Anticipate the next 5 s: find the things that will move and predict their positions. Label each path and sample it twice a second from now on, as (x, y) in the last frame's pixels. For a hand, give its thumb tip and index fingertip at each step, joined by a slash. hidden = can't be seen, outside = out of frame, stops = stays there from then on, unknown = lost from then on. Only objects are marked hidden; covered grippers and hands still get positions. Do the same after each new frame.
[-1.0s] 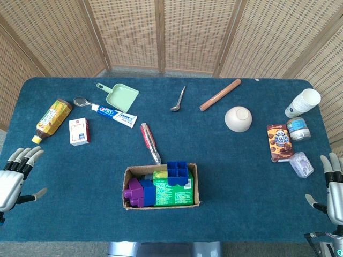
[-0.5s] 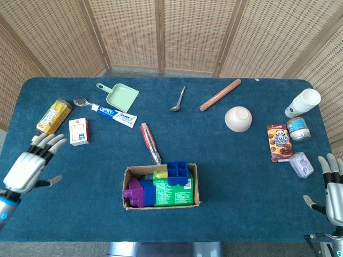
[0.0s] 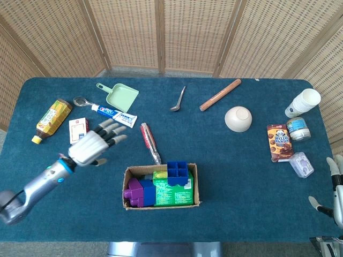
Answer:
red and silver snack packet: (151, 143) (151, 143) (151, 143) (149, 144) (139, 144) (129, 134) (126, 140) (141, 159) (145, 172) (144, 180) (151, 173)
left robot hand: (107, 160)/(126, 137) (132, 160)/(154, 142) (140, 159)/(161, 143) (147, 158)/(164, 146) (144, 153)/(153, 145) (132, 144)/(139, 131) (134, 153)/(135, 139) (152, 172)/(152, 158) (155, 187)/(156, 172) (153, 194)/(156, 181) (149, 189)/(167, 166)
right robot hand: (309, 197)/(328, 158) (310, 198)/(329, 158) (311, 197)/(330, 158) (312, 197)/(331, 158) (310, 198)/(329, 159) (305, 199)/(322, 160) (300, 200)/(314, 161) (299, 200)/(312, 161) stops

